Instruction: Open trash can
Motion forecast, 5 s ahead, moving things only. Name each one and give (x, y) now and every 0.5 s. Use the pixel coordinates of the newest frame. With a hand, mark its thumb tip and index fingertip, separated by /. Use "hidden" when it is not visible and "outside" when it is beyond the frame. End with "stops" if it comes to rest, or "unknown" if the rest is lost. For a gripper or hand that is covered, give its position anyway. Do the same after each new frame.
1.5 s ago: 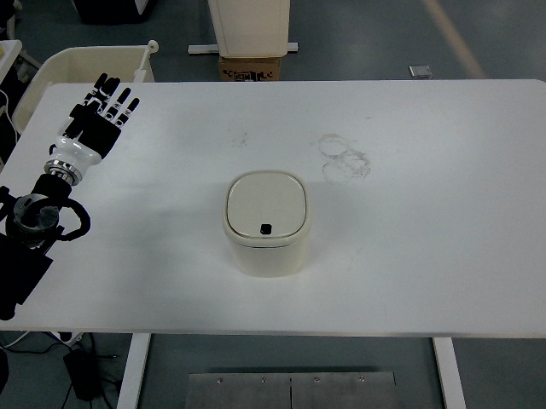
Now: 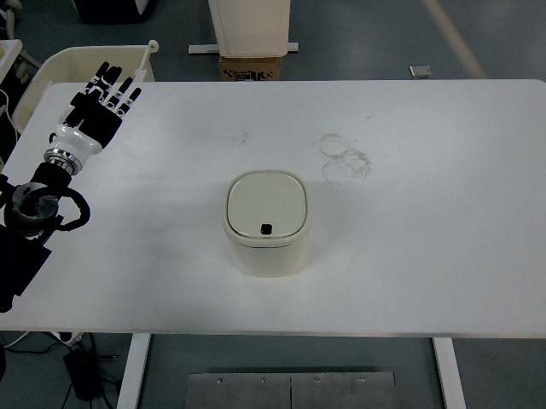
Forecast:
black and white robot hand: (114, 68)/(107, 63) (121, 57)/(109, 43) (127, 45)/(111, 23) (134, 47)/(127, 8) (152, 84)/(175, 18) (189, 143)/(237, 67) (220, 198)/(287, 127) (218, 248)/(289, 189) (211, 263)/(280, 208) (215, 271)/(285, 217) (219, 280)/(289, 227)

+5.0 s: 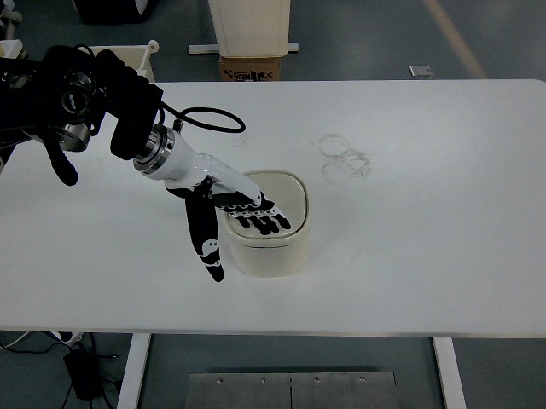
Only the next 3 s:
small cream trash can with hinged lid: (267, 223) (268, 218) (269, 213) stops
black and white robot hand: (219, 280)/(289, 228) outside outside outside outside (69, 26)/(62, 23) (97, 60)/(91, 56)

